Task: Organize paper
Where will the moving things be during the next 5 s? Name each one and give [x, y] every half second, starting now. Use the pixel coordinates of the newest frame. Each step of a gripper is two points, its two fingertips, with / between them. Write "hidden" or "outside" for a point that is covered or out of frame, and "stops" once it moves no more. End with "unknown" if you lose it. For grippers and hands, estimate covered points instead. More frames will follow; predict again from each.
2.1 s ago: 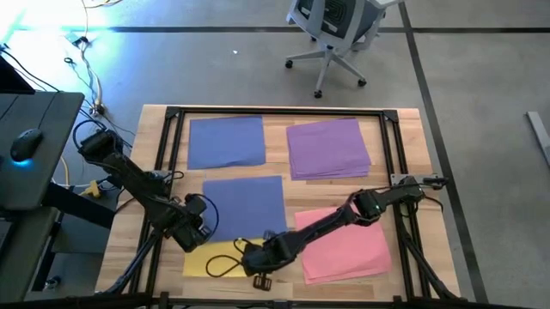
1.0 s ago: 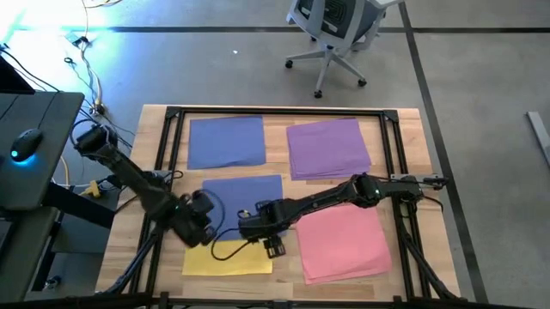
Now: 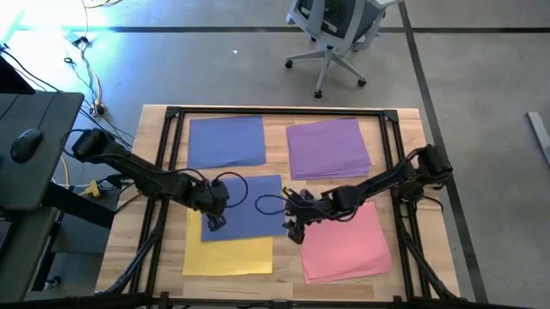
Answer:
robot's left gripper: [222, 209]/[222, 209] [237, 204]/[237, 204] [242, 208]/[242, 208] [243, 210]/[243, 210] [242, 211]/[242, 211] [242, 211]/[242, 211] [242, 212]/[242, 212] [242, 211]/[242, 211] [242, 214]/[242, 214] [242, 214]/[242, 214] [243, 208]/[243, 208]
robot's right gripper: [282, 225]/[285, 215] [282, 238]/[279, 225] [281, 235]/[277, 223] [274, 232]/[272, 222] [275, 239]/[273, 231] [275, 236]/[273, 227] [275, 233]/[273, 227] [268, 232]/[267, 225] [273, 232]/[273, 226] [275, 235]/[275, 235] [274, 239]/[274, 239]

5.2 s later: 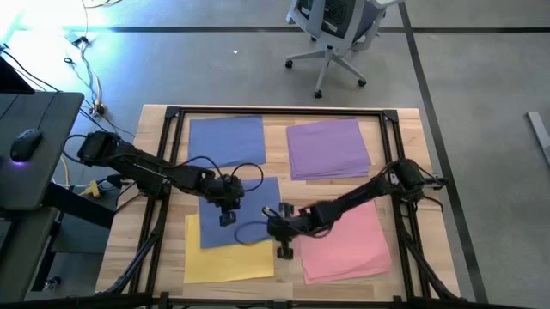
yellow paper sheet: [229, 245] [229, 245] [229, 245] [229, 245] [229, 245] [229, 245] [227, 245] [223, 245] [220, 248] [218, 252] [218, 254]
robot's left gripper: [239, 208]/[239, 208] [232, 218]/[232, 218] [227, 214]/[227, 214] [226, 214]/[226, 214] [226, 214]/[226, 214] [226, 214]/[226, 214] [226, 214]/[226, 214] [225, 214]/[225, 214] [230, 208]/[230, 208] [228, 219]/[228, 219] [228, 219]/[228, 219]
robot's right gripper: [271, 234]/[271, 234] [269, 183]/[271, 180] [267, 187]/[272, 180] [266, 194]/[269, 185] [269, 194]/[271, 183] [272, 187]/[274, 178] [267, 191]/[270, 182] [268, 194]/[268, 193] [267, 193]/[267, 193] [267, 199]/[268, 194] [267, 194]/[270, 187]

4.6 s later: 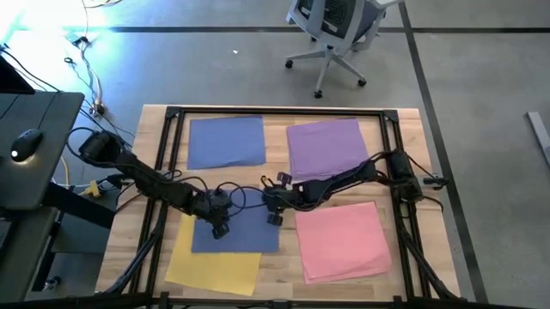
blue paper sheet: [237, 220] [238, 220] [238, 221] [238, 220] [239, 219] [239, 219] [240, 217] [243, 212] [245, 209] [246, 210] [246, 217]
yellow paper sheet: [217, 253] [218, 254] [217, 254] [218, 253] [221, 253] [220, 253] [219, 253] [219, 253] [218, 254] [218, 260] [221, 265]
robot's left gripper: [228, 219]/[228, 219] [228, 219]/[228, 219] [228, 218]/[228, 218] [228, 217]/[228, 217] [228, 217]/[228, 217] [228, 217]/[228, 217] [229, 217]/[229, 217] [230, 204]/[230, 204] [225, 198]/[225, 198] [232, 225]/[232, 225] [232, 231]/[232, 231]
robot's right gripper: [266, 201]/[267, 195] [266, 192]/[270, 185] [262, 208]/[264, 201] [257, 208]/[257, 201] [259, 200]/[259, 198] [260, 208]/[260, 200] [258, 208]/[258, 207] [253, 193]/[253, 193] [263, 197]/[263, 197] [265, 194]/[266, 191] [265, 202]/[266, 191]

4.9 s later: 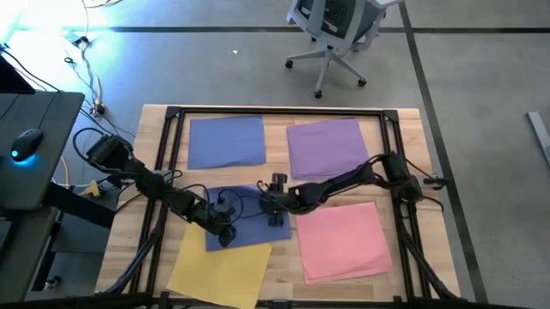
robot's right gripper: [264, 203]/[265, 193] [280, 194]/[284, 185] [260, 200]/[265, 192] [254, 219]/[256, 209] [255, 208]/[258, 197] [261, 204]/[265, 194] [268, 199]/[272, 195] [257, 202]/[258, 197] [262, 199]/[264, 194] [264, 204]/[265, 199] [264, 201]/[264, 201]

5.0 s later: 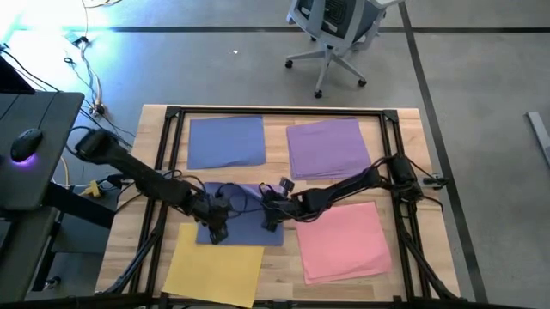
blue paper sheet: [242, 214] [223, 160] [227, 137] [233, 138] [230, 139] [227, 140] [223, 144] [220, 149] [220, 149] [220, 149] [219, 153]
robot's left gripper: [226, 227]/[226, 227] [214, 198]/[214, 198] [172, 139]/[172, 139] [176, 126]/[176, 126] [176, 117]/[176, 117] [200, 136]/[200, 136] [211, 147]/[211, 147] [211, 145]/[211, 145] [235, 145]/[235, 145] [243, 130]/[243, 130] [247, 142]/[247, 142]
robot's right gripper: [264, 201]/[264, 201] [245, 165]/[245, 165] [244, 120]/[244, 120] [250, 122]/[250, 122] [249, 125]/[249, 125] [244, 124]/[244, 123] [245, 128]/[249, 119] [257, 127]/[262, 116] [290, 140]/[290, 139] [296, 141]/[296, 141] [291, 150]/[291, 150]

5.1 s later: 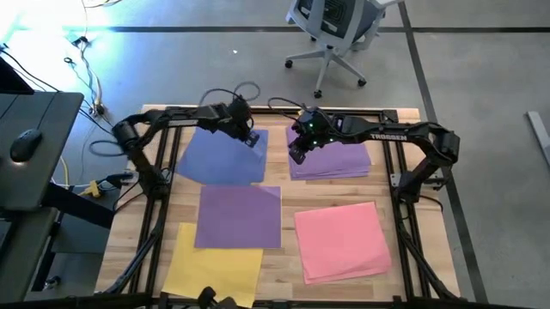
blue paper sheet: [219, 154] [219, 154] [219, 154] [219, 154] [219, 154] [219, 155] [222, 155] [228, 153] [228, 151] stops
robot's left gripper: [248, 136]/[248, 136] [230, 157]/[230, 157] [232, 166]/[232, 166] [230, 165]/[230, 165] [233, 154]/[233, 154] [237, 151]/[237, 151] [242, 156]/[242, 156] [243, 149]/[243, 149] [219, 135]/[219, 135] [223, 149]/[223, 149] [222, 148]/[222, 148]
robot's right gripper: [289, 147]/[289, 147] [262, 133]/[262, 133] [271, 129]/[271, 129] [262, 137]/[262, 137] [262, 153]/[262, 153] [262, 170]/[262, 170] [258, 178]/[258, 178] [258, 181]/[258, 181] [265, 169]/[265, 169] [260, 169]/[260, 169] [276, 169]/[276, 169]

